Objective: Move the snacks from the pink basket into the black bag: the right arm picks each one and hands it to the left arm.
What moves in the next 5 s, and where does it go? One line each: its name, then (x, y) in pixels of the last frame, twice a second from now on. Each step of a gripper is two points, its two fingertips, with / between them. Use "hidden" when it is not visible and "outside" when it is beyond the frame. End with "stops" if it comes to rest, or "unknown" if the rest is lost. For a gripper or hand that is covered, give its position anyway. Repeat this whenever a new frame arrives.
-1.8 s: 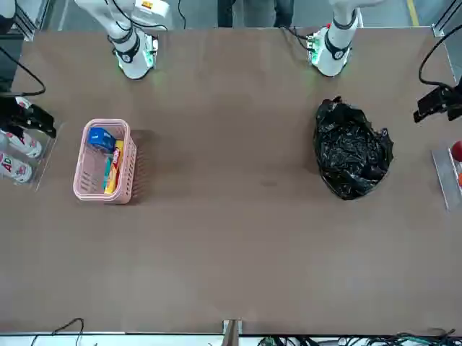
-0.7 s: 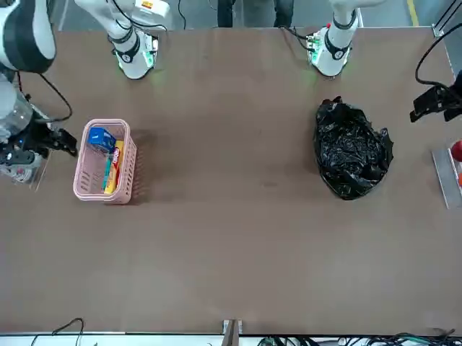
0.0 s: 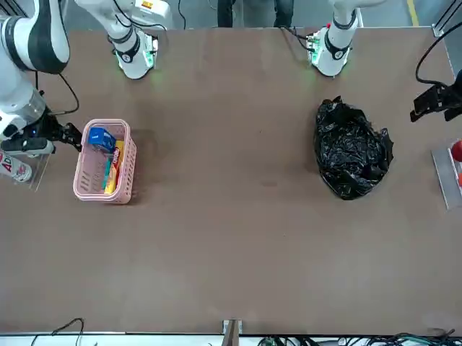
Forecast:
left gripper: (79, 151)/(82, 146) (84, 146)/(87, 141) (87, 140)/(90, 135) (90, 137)/(92, 132) (93, 138)/(97, 132) (96, 139)/(101, 133) (99, 140)/(104, 134) (100, 143)/(107, 136) (100, 145)/(109, 137) stops

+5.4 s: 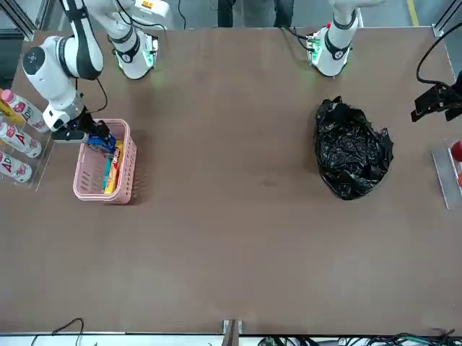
blue cookie box: (103, 142) (103, 143) (103, 143) (102, 142) (98, 137) (88, 129) (81, 122) (92, 119) (127, 120) (171, 122) (214, 124)
left gripper: (102, 146)/(110, 140) (103, 147)/(109, 141) (102, 147)/(108, 140) (99, 145)/(105, 138) (95, 141)/(101, 133) (84, 132)/(90, 124) (76, 124)/(82, 115) (85, 121)/(90, 111) (116, 121)/(119, 110) (157, 123)/(161, 112) (199, 125)/(203, 115)
right gripper: (413, 122)/(411, 115) (411, 122)/(409, 115) (414, 122)/(412, 115) (419, 125)/(417, 118) (418, 128)/(416, 121) (402, 135)/(400, 128) (385, 145)/(382, 138) (374, 155)/(373, 132) (356, 156)/(356, 112) (318, 153)/(320, 108) (281, 150)/(283, 105)

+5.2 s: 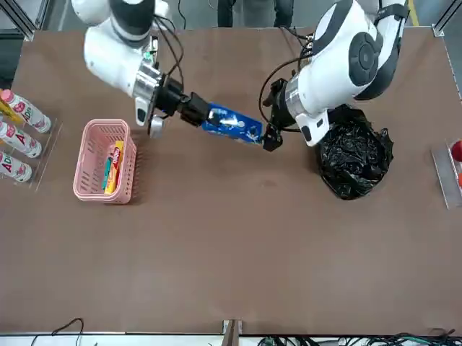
blue cookie box: (232, 125) (247, 118) (250, 120) (250, 118) (254, 114) (256, 112) (260, 114) (277, 123) (314, 135) (343, 128) (360, 125)
left gripper: (215, 125)/(220, 115) (231, 119)/(236, 108) (232, 120)/(238, 109) (233, 119)/(238, 107) (238, 114)/(243, 103) (240, 112)/(245, 101) (238, 114)/(246, 100) (232, 119)/(244, 104) (217, 134)/(231, 120) (183, 147)/(202, 133) (147, 149)/(168, 137)
right gripper: (266, 149)/(269, 103) (269, 138)/(271, 92) (280, 146)/(279, 97) (278, 148)/(276, 100) (265, 142)/(269, 98) (258, 136)/(263, 101) (262, 135)/(267, 106) (279, 141)/(284, 116) (315, 148)/(319, 128) (343, 139)/(347, 121) (360, 135)/(364, 117)

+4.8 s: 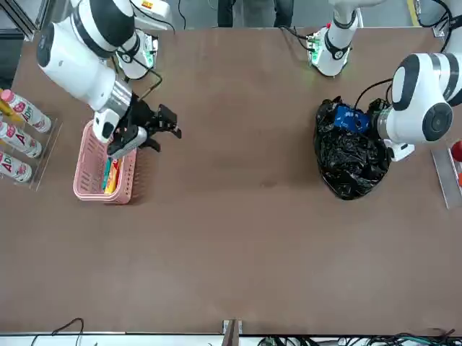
blue cookie box: (357, 122) (362, 130) (359, 138) (352, 147) stops
left gripper: (159, 151)/(180, 136) (130, 149)/(149, 139) (112, 153)/(126, 145) (108, 155)/(119, 148) (108, 157)/(119, 151) (108, 159)/(118, 153) (109, 162)/(119, 157) (110, 165)/(120, 160) (110, 167)/(120, 163) stops
right gripper: (357, 132)/(361, 115) (363, 139)/(367, 122) (361, 148)/(366, 130) (360, 160)/(365, 138) (380, 167)/(383, 139) (394, 169)/(396, 146) (407, 151)/(407, 139) (415, 135)/(412, 128) (414, 130)/(411, 122) (413, 131)/(410, 123) (411, 133)/(409, 125)

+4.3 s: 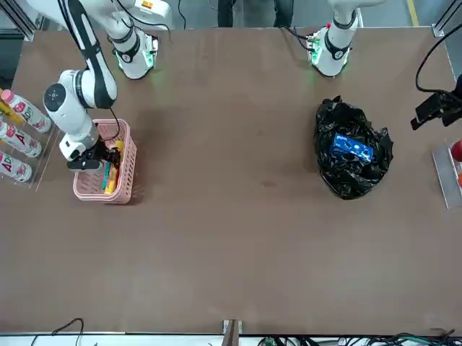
yellow wafer box: (114, 167) (114, 167) (114, 167) (114, 167) (114, 167) (113, 168) (113, 167) (113, 167) (112, 163) (109, 158) (104, 154)
left gripper: (110, 168)/(120, 164) (110, 169)/(120, 165) (110, 169)/(121, 167) (109, 170)/(121, 168) (109, 171)/(121, 169) (108, 171)/(120, 169) (109, 171)/(119, 169) (110, 170)/(119, 169) (108, 166)/(118, 165) (104, 159)/(114, 158) (97, 154)/(108, 153)
right gripper: (414, 130)/(411, 122) (412, 132)/(409, 124) (410, 135)/(408, 127) (406, 136)/(404, 128) (409, 139)/(407, 131) (412, 140)/(409, 132) (411, 140)/(408, 132) (408, 140)/(406, 132) (408, 143)/(406, 135) (413, 146)/(411, 138) (411, 149)/(409, 141)

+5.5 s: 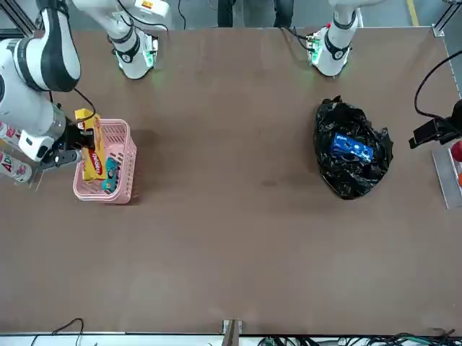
yellow wafer box: (91, 145) (110, 148) (169, 147) (227, 146) (263, 131) (283, 118) (290, 116) (294, 113) (295, 112) (302, 117) (310, 123)
left gripper: (84, 146)/(95, 145) (104, 148)/(115, 145) (163, 146)/(172, 140) (222, 145)/(228, 134) (259, 132)/(263, 120) (281, 119)/(283, 108) (288, 118)/(288, 107) (292, 116)/(292, 105) (295, 116)/(293, 105) (294, 115)/(301, 96) (292, 113)/(308, 89)
right gripper: (411, 149)/(409, 141) (409, 150)/(407, 142) (382, 151)/(381, 134) (355, 151)/(355, 126) (330, 150)/(329, 117) (308, 149)/(313, 112) (302, 139)/(310, 106) (301, 131)/(307, 104) (303, 124)/(304, 105) (310, 126)/(310, 109) (319, 132)/(318, 115)

